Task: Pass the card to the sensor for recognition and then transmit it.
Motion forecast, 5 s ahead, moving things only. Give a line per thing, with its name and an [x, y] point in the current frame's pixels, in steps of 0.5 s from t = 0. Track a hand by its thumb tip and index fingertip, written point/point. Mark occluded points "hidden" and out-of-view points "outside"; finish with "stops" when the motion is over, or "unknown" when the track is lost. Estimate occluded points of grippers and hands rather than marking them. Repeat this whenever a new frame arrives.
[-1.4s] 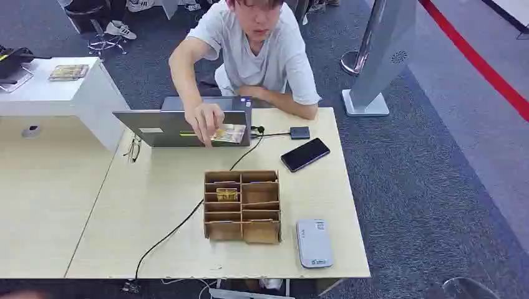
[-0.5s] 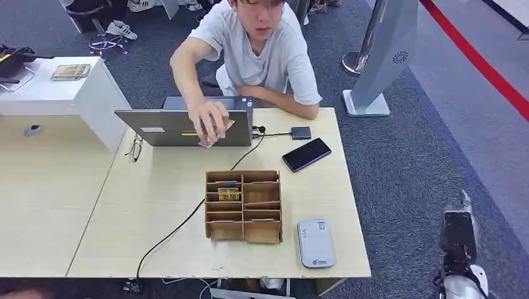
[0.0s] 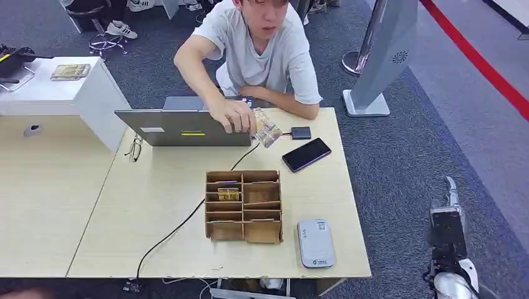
yellow illustrated card: [264, 127] [269, 146] [274, 164] [279, 183] [278, 193] [280, 188] [278, 190] [274, 193] [264, 205] [258, 221] [259, 231]
robot hand: [435, 202]/[448, 177] [388, 203]/[404, 172] [341, 205]/[360, 167] [293, 207]/[316, 162] [289, 211]/[302, 158] [290, 201]/[286, 186] [289, 197]/[284, 189] [286, 198]/[281, 191] [278, 206]/[273, 201] [273, 218]/[265, 215] [273, 225]/[265, 223]
human hand on the left: [250, 118]/[253, 135] [254, 136]/[254, 150] [258, 154]/[256, 165] [262, 172]/[257, 180] [261, 183]/[254, 192] [264, 176]/[255, 188] [252, 155]/[242, 169] [205, 110]/[197, 117] [190, 97]/[182, 102] [193, 91]/[185, 97] [187, 95]/[179, 101]
human hand on the right: [245, 87]/[239, 93] [244, 87]/[239, 93] [244, 87]/[238, 93] [244, 88]/[238, 93] [242, 88]/[237, 93] [242, 88]/[237, 93] [243, 89]/[237, 94] [245, 94]/[238, 100] [243, 97]/[236, 103] [221, 93]/[221, 100] [217, 78]/[219, 93]

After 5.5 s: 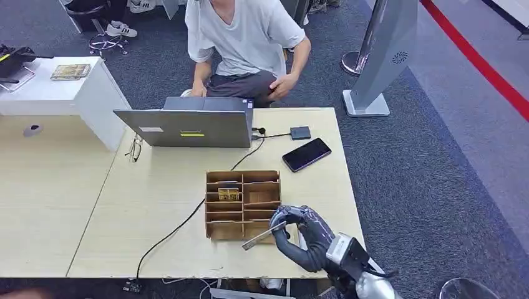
yellow illustrated card: [264, 235] [277, 248] [290, 249] [295, 248] [298, 247] [303, 249] [307, 249] [310, 245] stops
robot hand: [278, 231]/[270, 227] [290, 244]/[283, 238] [302, 247]/[296, 239] [308, 246]/[301, 237] [308, 246]/[303, 237] [312, 247]/[307, 238] [316, 247]/[311, 238] [319, 244]/[315, 232] [321, 240]/[317, 229] stops
human hand on the left: [205, 95]/[199, 102] [207, 96]/[202, 102] [183, 96]/[172, 97] [176, 98]/[164, 100] [177, 96]/[165, 98] [187, 93]/[176, 95] [209, 95]/[203, 101] [208, 97]/[202, 104] [205, 98]/[198, 104] stops
human hand on the right: [270, 86]/[269, 97] [249, 93]/[258, 109] [244, 99]/[254, 115] [252, 104]/[253, 114] [252, 101]/[253, 112] [252, 99]/[254, 109] [254, 100]/[258, 108] [256, 113]/[259, 119] stops

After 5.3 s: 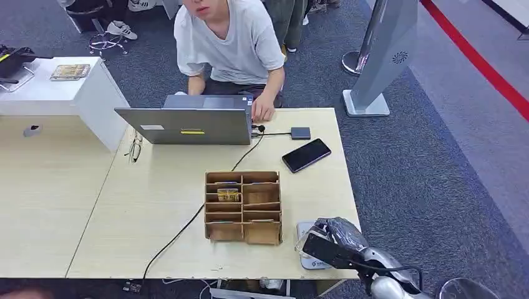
yellow illustrated card: [311, 241] [315, 240] [317, 240] [320, 239] [318, 238] [317, 237] [315, 236] [312, 236] [309, 235] [304, 234] [299, 237]
robot hand: [320, 237]/[315, 227] [325, 236]/[321, 225] [327, 236]/[325, 225] [326, 235]/[326, 225] [325, 234]/[324, 225] [324, 233]/[321, 225] [322, 232]/[318, 225] [319, 232]/[315, 225] [316, 232]/[311, 225] [312, 234]/[308, 224] [309, 236]/[305, 226]

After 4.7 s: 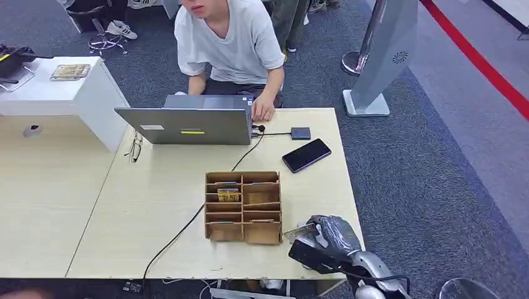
yellow illustrated card: [302, 234] [297, 239] [289, 255] [291, 265] [284, 249] [298, 208] [317, 188] [325, 178] [329, 169] [316, 163] [294, 163]
robot hand: [311, 235]/[308, 224] [308, 237]/[303, 228] [299, 250]/[292, 241] [299, 258]/[291, 252] [293, 244]/[283, 240] [305, 211]/[298, 201] [325, 193]/[326, 181] [334, 184]/[335, 174] [338, 175]/[339, 166] [325, 168]/[321, 161] [305, 174]/[301, 159]
human hand on the right: [253, 115]/[255, 121] [253, 115]/[255, 121] [253, 115]/[255, 121] [252, 114]/[255, 120] [255, 101]/[261, 106] [243, 60]/[231, 90] [298, 107]/[279, 126] [318, 130]/[298, 156] [331, 151]/[313, 180] [316, 158]/[310, 177] [298, 157]/[295, 170]

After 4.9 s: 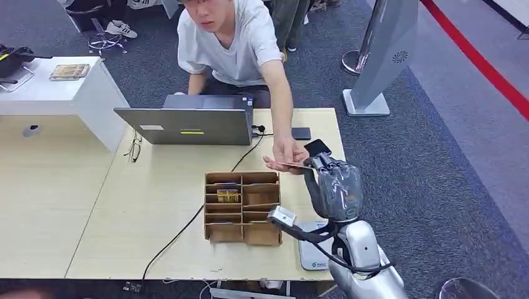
yellow illustrated card: [295, 165] [288, 155] [269, 85] hidden hidden hidden hidden hidden hidden hidden hidden
robot hand: [308, 170]/[304, 163] [293, 190]/[286, 145] [272, 206]/[275, 154] [261, 214]/[264, 162] [257, 219]/[250, 171] [248, 231]/[233, 183] [231, 270]/[215, 208] [238, 284]/[215, 226] [246, 298]/[215, 244] [247, 285]/[223, 231] [248, 271]/[232, 218]
human hand on the right: [303, 158]/[298, 172] [279, 154]/[284, 161] [262, 79]/[270, 90] [227, 88]/[218, 92] [225, 90]/[217, 94] [223, 92]/[216, 95] [223, 91]/[215, 94] [223, 91]/[214, 94] [222, 91]/[214, 94] [221, 62]/[212, 63] [221, 32]/[209, 31]

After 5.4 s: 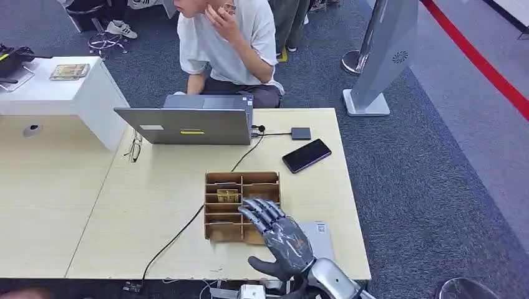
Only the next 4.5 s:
robot hand: [249, 259]/[239, 208] [269, 244]/[255, 200] [272, 241]/[258, 198] [273, 240]/[260, 199] [271, 241]/[258, 203] [269, 242]/[257, 207] [267, 241]/[255, 209] [265, 234]/[253, 204] stops

